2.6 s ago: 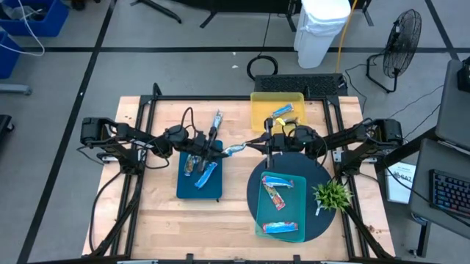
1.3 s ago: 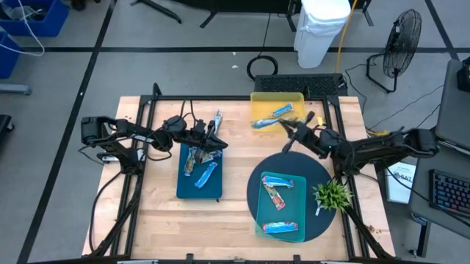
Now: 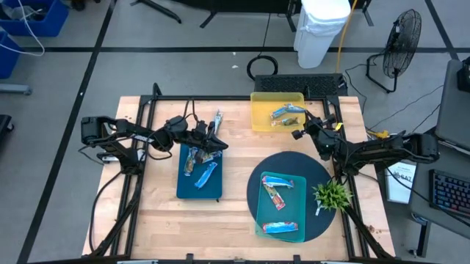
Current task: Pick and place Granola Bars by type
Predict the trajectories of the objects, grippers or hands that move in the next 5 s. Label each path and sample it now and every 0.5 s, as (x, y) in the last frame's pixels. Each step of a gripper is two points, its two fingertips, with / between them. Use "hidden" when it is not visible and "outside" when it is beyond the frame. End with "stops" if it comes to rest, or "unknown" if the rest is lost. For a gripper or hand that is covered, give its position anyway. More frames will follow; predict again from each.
blue and silver granola bar: (216, 123) (216, 123) (216, 123) (216, 123) (216, 123) (216, 123) (216, 123) (216, 123) (216, 123) (219, 122) (227, 120)
robot's left gripper: (228, 147)/(228, 148) (228, 147)/(228, 148) (228, 147)/(228, 148) (228, 148)/(228, 149) (229, 151)/(229, 152) (231, 135)/(231, 135) (218, 117)/(219, 117) (214, 119)/(219, 121) (211, 126)/(218, 130) (215, 127)/(220, 129) (220, 126)/(221, 126)
robot's right gripper: (306, 110)/(306, 110) (306, 109)/(306, 109) (306, 109)/(307, 109) (299, 112)/(304, 109) (278, 133)/(279, 128) (276, 139)/(277, 134) (276, 143)/(278, 138) stops

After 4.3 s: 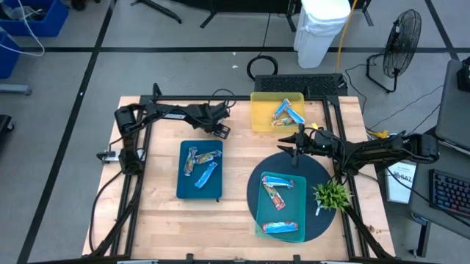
blue and silver granola bar: (217, 123) (222, 121) (241, 118) (257, 118) (264, 122) (272, 125) (271, 126) (270, 126) (271, 123) (279, 118) (287, 114)
robot's left gripper: (212, 127)/(219, 130) (219, 128)/(219, 129) (228, 118)/(228, 119) (254, 122)/(254, 122) (263, 127)/(263, 127) (264, 127)/(264, 127) (262, 129)/(262, 129) (261, 127)/(262, 127) (244, 123)/(245, 127) (238, 130)/(238, 134) (234, 130)/(234, 134)
robot's right gripper: (276, 143)/(278, 138) (276, 143)/(278, 138) (276, 143)/(278, 138) (276, 138)/(278, 133) (281, 126)/(283, 122) (279, 128)/(282, 119) (269, 126)/(272, 119) (270, 123)/(270, 123) (280, 115)/(280, 115) (289, 110)/(289, 109) (287, 107)/(290, 105)

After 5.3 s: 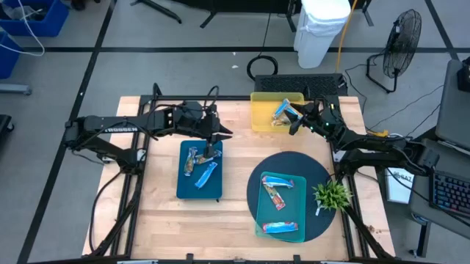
blue and silver granola bar: (292, 111) (294, 117) stops
robot's left gripper: (233, 132)/(233, 136) (203, 135)/(203, 139) (188, 143)/(188, 147) stops
robot's right gripper: (285, 107)/(290, 102) (288, 116)/(292, 109) (303, 126)/(306, 117) (302, 130)/(305, 121) (304, 122)/(310, 115) stops

